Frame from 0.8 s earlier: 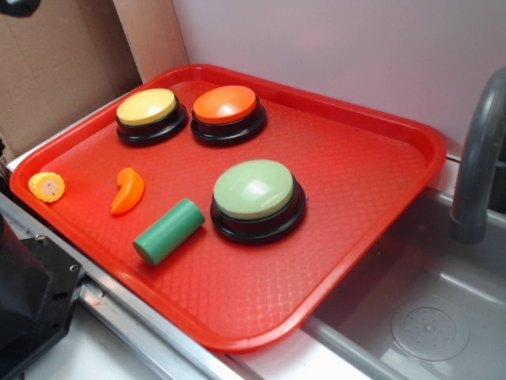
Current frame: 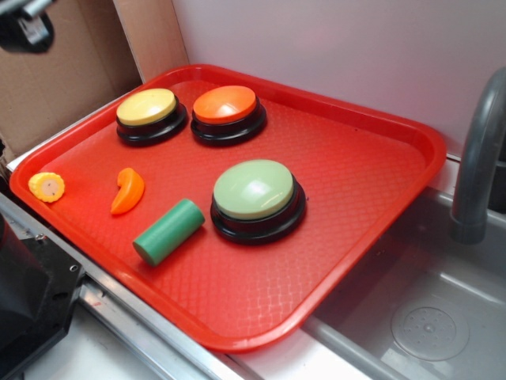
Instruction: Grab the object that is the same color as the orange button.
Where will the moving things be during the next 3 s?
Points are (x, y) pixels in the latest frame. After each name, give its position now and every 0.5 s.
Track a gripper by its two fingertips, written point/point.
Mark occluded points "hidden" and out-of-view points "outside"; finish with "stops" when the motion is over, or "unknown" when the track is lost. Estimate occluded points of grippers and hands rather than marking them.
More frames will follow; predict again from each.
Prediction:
robot's right gripper: outside/(42, 51) (33, 119)/(87, 114) (75, 171)/(130, 165) (103, 194)/(156, 191) (116, 202)/(163, 200) (129, 202)/(158, 201) (121, 191)/(150, 190)

